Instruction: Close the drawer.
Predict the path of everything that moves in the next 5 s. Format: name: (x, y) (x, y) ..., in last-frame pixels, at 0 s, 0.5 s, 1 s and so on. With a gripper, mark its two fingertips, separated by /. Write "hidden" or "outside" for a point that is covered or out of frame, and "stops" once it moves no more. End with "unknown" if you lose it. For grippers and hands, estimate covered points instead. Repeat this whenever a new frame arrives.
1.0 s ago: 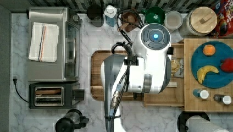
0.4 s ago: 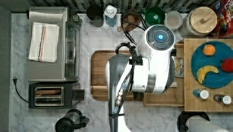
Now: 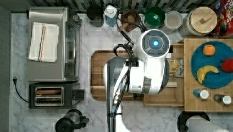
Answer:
wooden drawer with black handle: (166, 74) (166, 74) (166, 74) (166, 74) (166, 74) (166, 74) (166, 74) (170, 74) (174, 74) (184, 74) (199, 74)
bag of chips: (169, 67) (169, 67) (169, 67) (169, 67) (169, 67) (169, 67) (169, 67) (173, 67) (177, 67) (184, 67) hidden
pale rectangular stick: (167, 84) (167, 84) (167, 84) (167, 84) (167, 84) (167, 84) (167, 84) (170, 84) (174, 84) (182, 84) hidden
gripper: (142, 59)/(135, 53) (133, 67)/(118, 60) (110, 71)/(99, 69) (108, 67)/(105, 67) (121, 65)/(118, 65) (124, 65)/(120, 65) (130, 66)/(127, 66) (139, 65)/(136, 66) (142, 69)/(139, 70) (153, 68)/(150, 69) (169, 69)/(166, 69)

